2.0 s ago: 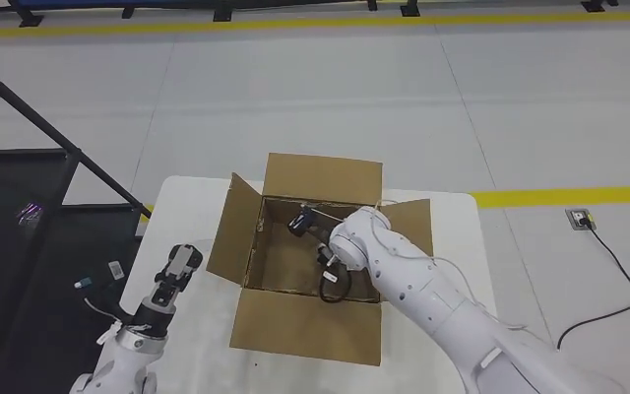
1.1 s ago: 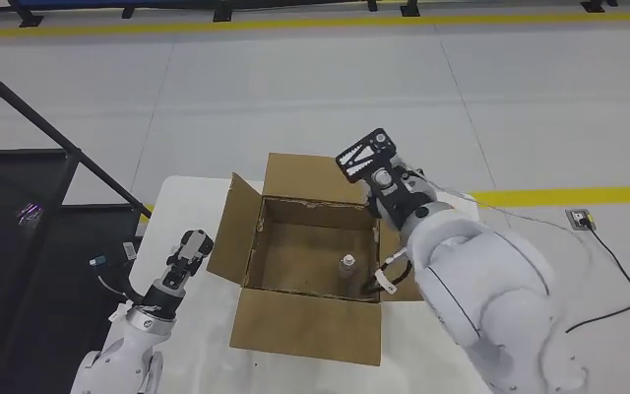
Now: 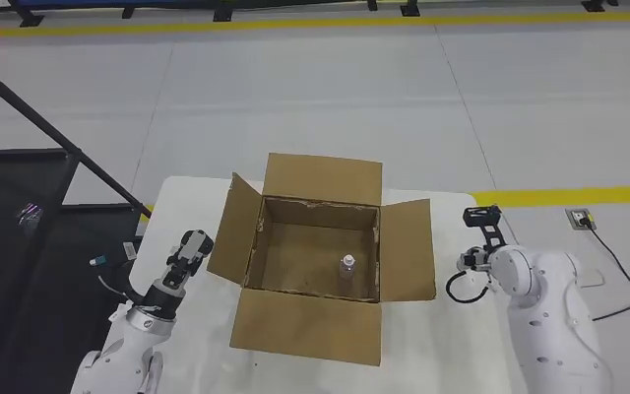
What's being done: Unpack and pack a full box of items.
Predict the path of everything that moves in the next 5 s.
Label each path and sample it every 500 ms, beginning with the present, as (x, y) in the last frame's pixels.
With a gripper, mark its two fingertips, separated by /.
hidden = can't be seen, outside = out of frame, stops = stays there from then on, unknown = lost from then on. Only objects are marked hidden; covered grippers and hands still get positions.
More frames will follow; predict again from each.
clear bottle with white cap: (346, 267) (346, 267) (346, 267) (346, 267) (346, 267) hidden hidden (353, 255) (423, 261) (460, 300) (458, 305)
robot's left gripper: (202, 234)/(200, 233) (202, 234)/(200, 233) (202, 234)/(200, 233) (193, 235)/(188, 230) (194, 235)/(190, 230) (191, 238)/(183, 234) stops
robot's right gripper: (466, 257)/(481, 256) (446, 261)/(497, 259) (410, 205)/(477, 183) (329, 272)/(369, 225) (327, 276)/(366, 230) (335, 284)/(366, 241) (340, 276)/(353, 256) (346, 255)/(353, 246) (428, 264)/(442, 258) (475, 305)/(488, 303) (454, 304)/(465, 302)

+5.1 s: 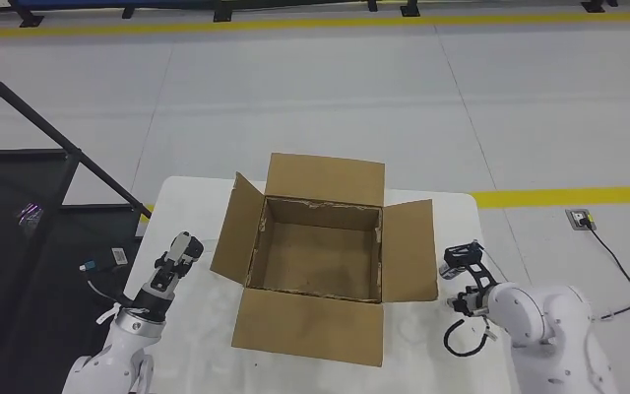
cardboard box: (317, 253) (317, 253) (317, 253) (317, 253) (313, 253) (291, 253) stops
clear bottle with white cap: (457, 304) (454, 303) (454, 302) (454, 302) (454, 302) (454, 302) (454, 302) (454, 302) (454, 302) (454, 302) (406, 282)
clear tape strip: (214, 247) (214, 247) (214, 247) (214, 247) (210, 247) (191, 247) stops
robot's left gripper: (192, 239)/(185, 235) (192, 239)/(185, 235) (192, 239)/(185, 235) (192, 239)/(185, 235) (182, 242)/(174, 237) (176, 244)/(167, 239) (155, 244)/(141, 239) (151, 243)/(135, 237) (136, 242)/(113, 233) stops
robot's right gripper: (454, 302)/(465, 300) (452, 300)/(462, 299) (434, 301)/(481, 293) (432, 263)/(487, 259) (398, 255)/(436, 239) (373, 258)/(410, 239) (390, 275)/(443, 249) (391, 274)/(445, 248) (445, 306)/(502, 301) (436, 306)/(483, 301) (453, 288)/(463, 287)

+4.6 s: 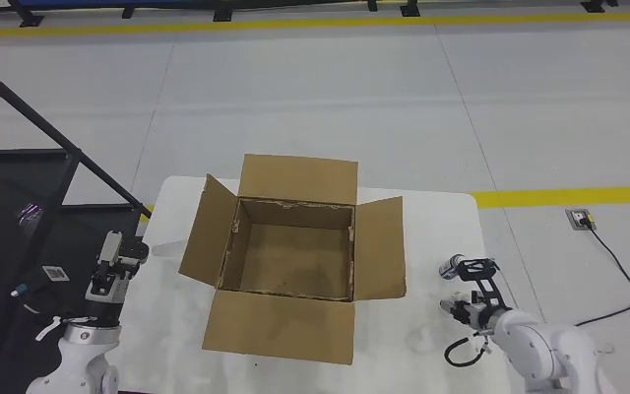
metal spray can: (454, 266) (454, 266) (454, 266) hidden hidden hidden (454, 266) (453, 266) (414, 261) (350, 253) hidden
clear bottle with white cap: (454, 302) (394, 277) (335, 252) (307, 244) (299, 247) (292, 251) stops
robot's left gripper: (136, 242)/(113, 233) (136, 242)/(113, 233) (133, 249)/(107, 241) (126, 258)/(96, 254) (127, 258)/(97, 254) (139, 256)/(114, 251) (154, 253)/(135, 247) (160, 252)/(147, 245) (151, 255)/(135, 248) (143, 259)/(124, 252) (134, 261)/(111, 255)
robot's right gripper: (439, 305)/(478, 301) (453, 278)/(464, 276) (366, 229)/(377, 224) (283, 255)/(291, 248) (267, 264)/(300, 241) (292, 222)/(352, 196) (443, 249)/(508, 253) (436, 263)/(489, 268) (448, 248)/(461, 248) (368, 214)/(385, 207) (318, 260)/(328, 250)

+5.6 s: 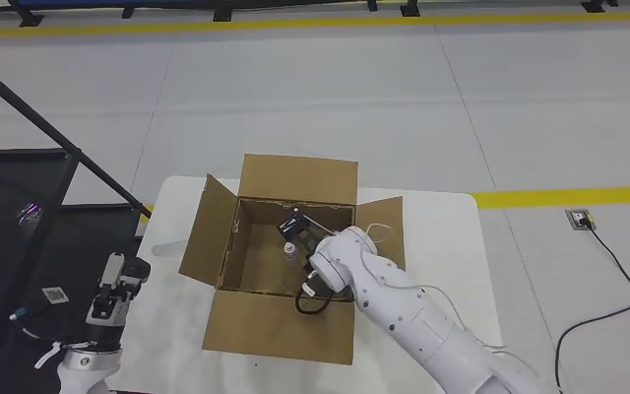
robot's left gripper: (137, 260)/(115, 255) (162, 242)/(154, 242) (188, 234)/(189, 237) (150, 238)/(152, 232) (206, 241)/(217, 237) (230, 248)/(247, 240) (230, 243)/(247, 235) (169, 271)/(169, 264) (214, 327)/(219, 331) (228, 321)/(220, 329) (228, 300)/(212, 295)
robot's right gripper: (302, 268)/(333, 243) (295, 251)/(350, 218) (397, 230)/(440, 224) (379, 247)/(406, 238) (336, 263)/(356, 236) (307, 262)/(335, 242) (302, 268)/(332, 240) (304, 262)/(336, 232) (332, 182)/(362, 180) (341, 168)/(369, 181) (341, 173)/(354, 187)

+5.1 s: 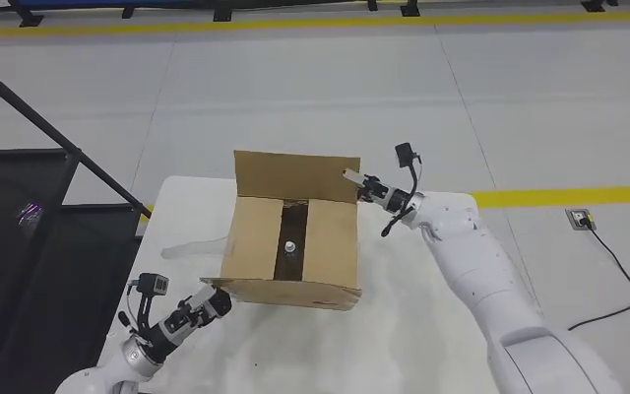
clear tape strip: (196, 248) (196, 248) (196, 248) (196, 248) (196, 248) (196, 248) (194, 247) (188, 243) (183, 240) (166, 224) (169, 207)
robot's left gripper: (227, 295)/(211, 287) (233, 268)/(222, 249) (244, 256)/(247, 238) (248, 246)/(259, 230) (224, 237)/(226, 218) (156, 247)/(148, 227) (169, 266)/(163, 237) (202, 263)/(194, 232) (199, 241)/(179, 214) (176, 225)/(159, 206) (184, 216)/(176, 202)
robot's right gripper: (344, 172)/(354, 186) (357, 169)/(352, 180) (338, 204)/(344, 207) (326, 216)/(334, 231) (322, 229)/(333, 242) (322, 231)/(333, 243) (317, 239)/(330, 247) (317, 244)/(332, 251) (320, 244)/(334, 252) (326, 241)/(337, 249) (338, 244)/(345, 249)

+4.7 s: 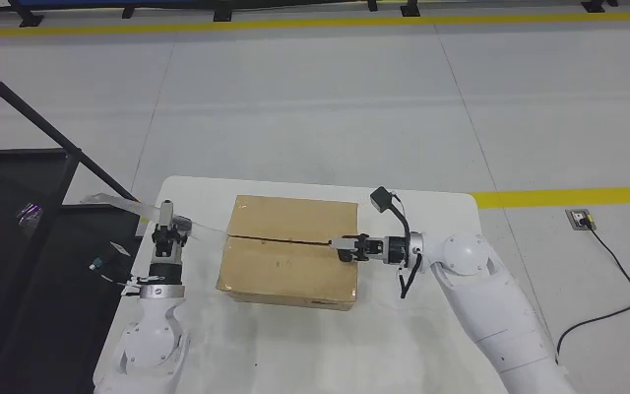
clear tape strip: (156, 214) (178, 202) (258, 206) (286, 225) stops
robot's left gripper: (179, 220)/(166, 202) (192, 216)/(187, 205) (225, 216)/(232, 208) (241, 220)/(251, 214) (197, 223)/(187, 214) (173, 234)/(158, 222) (174, 235)/(160, 222) (177, 236)/(164, 223) (179, 234)/(166, 222) stops
robot's right gripper: (331, 242)/(340, 248) (341, 246)/(347, 251) (351, 250)/(353, 254) (358, 249)/(359, 248) (333, 215)/(354, 214) (322, 203)/(348, 207) (320, 210)/(336, 216) (316, 194)/(337, 212) (321, 195)/(341, 216) (324, 209)/(331, 214) (327, 209)/(327, 209)

